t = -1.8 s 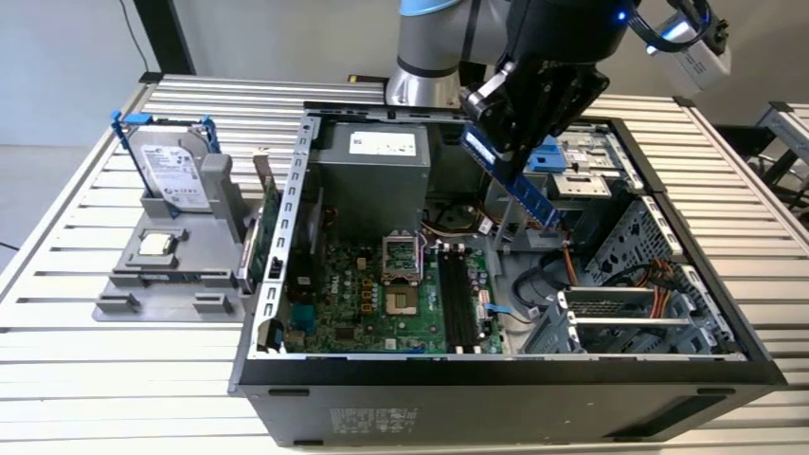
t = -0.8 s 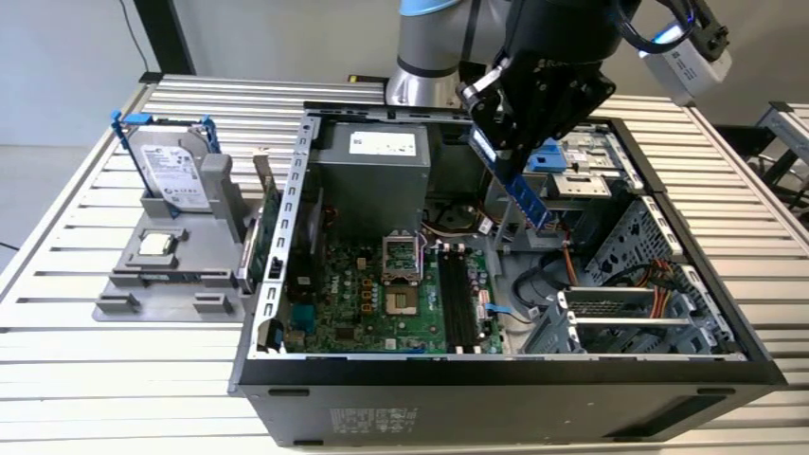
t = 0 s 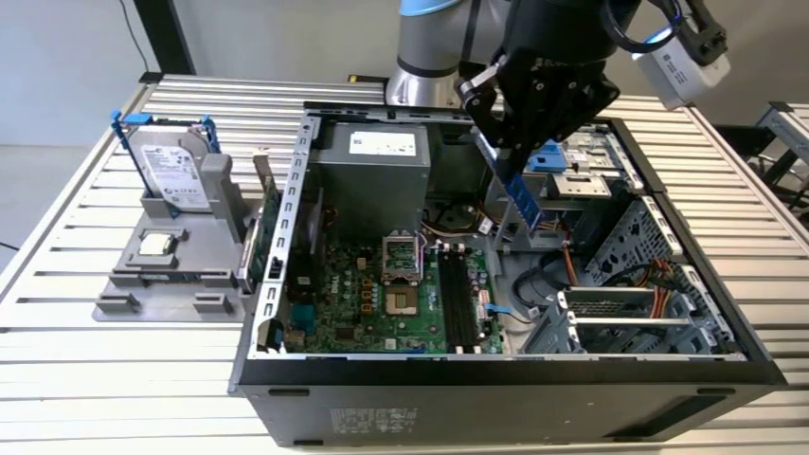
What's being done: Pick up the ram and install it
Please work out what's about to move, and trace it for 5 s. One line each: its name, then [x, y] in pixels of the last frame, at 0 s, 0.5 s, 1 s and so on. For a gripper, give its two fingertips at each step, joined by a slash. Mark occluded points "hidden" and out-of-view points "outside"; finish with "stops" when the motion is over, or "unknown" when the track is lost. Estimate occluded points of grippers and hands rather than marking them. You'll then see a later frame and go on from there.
blue RAM stick: [508, 178] [508, 179] [508, 179] [508, 179] [508, 179] [508, 182] [507, 186] [508, 191] [508, 195] [507, 198] [505, 205]
gripper: [507, 172]/[507, 172] [507, 172]/[507, 172] [507, 172]/[507, 172] [507, 172]/[507, 172] [507, 172]/[507, 172] [507, 174]/[507, 174] [507, 181]/[507, 181] [510, 188]/[510, 188] [509, 194]/[509, 194] [509, 195]/[509, 195] [507, 201]/[507, 201]

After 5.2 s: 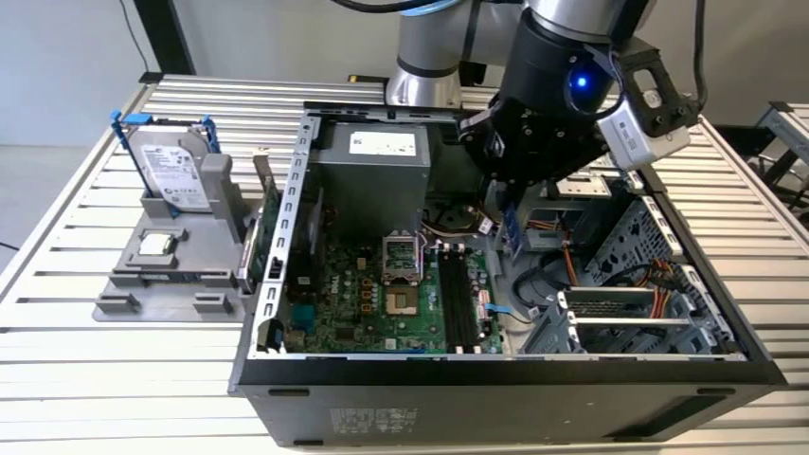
blue RAM stick: [504, 207] [502, 213] [501, 219] [499, 225] [497, 231] [496, 236] [496, 240] [496, 241] [494, 246] [492, 251] [491, 257]
gripper: [506, 203]/[506, 203] [504, 209]/[504, 209] [501, 216]/[501, 216] [500, 221]/[500, 221] [499, 226]/[499, 226] [500, 231]/[500, 231] [499, 236]/[499, 236] [499, 236]/[499, 236] [497, 240]/[497, 240] [494, 245]/[494, 245] [492, 251]/[492, 251]

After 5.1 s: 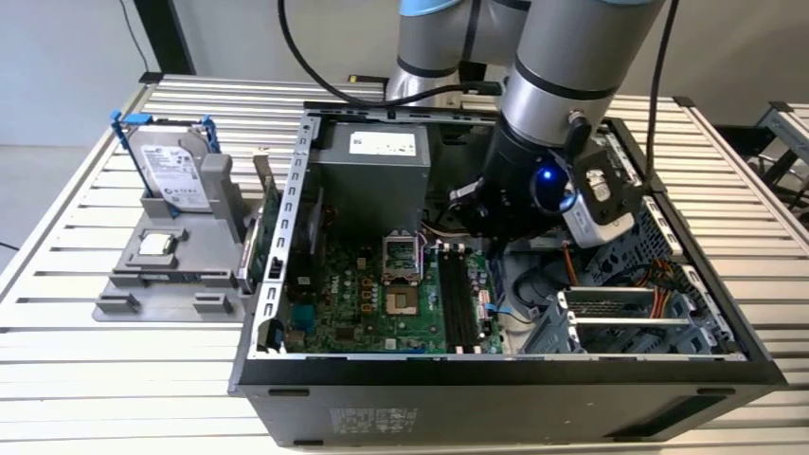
blue RAM stick: [490, 258] [488, 263] [486, 268] [484, 274] [482, 278] [481, 281] [480, 284] [478, 287] [476, 289] stops
gripper: [492, 253]/[492, 253] [490, 260]/[490, 260] [487, 265]/[487, 265] [485, 270]/[485, 270] [483, 275]/[483, 275] [481, 279]/[481, 279] [480, 280]/[480, 280] [480, 281]/[480, 281] [478, 285]/[478, 285] stops

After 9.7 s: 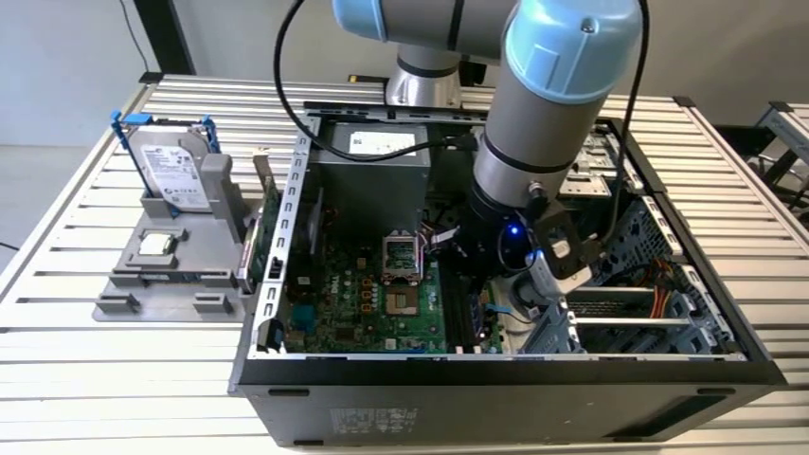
gripper: [472, 288]/[472, 288] [472, 288]/[472, 288] [472, 289]/[472, 289] [472, 289]/[472, 289] [471, 292]/[471, 292] [482, 290]/[461, 290] [509, 284]/[439, 282] [514, 273]/[442, 271] [517, 266]/[444, 264] [478, 272]/[478, 272] [478, 271]/[478, 271]

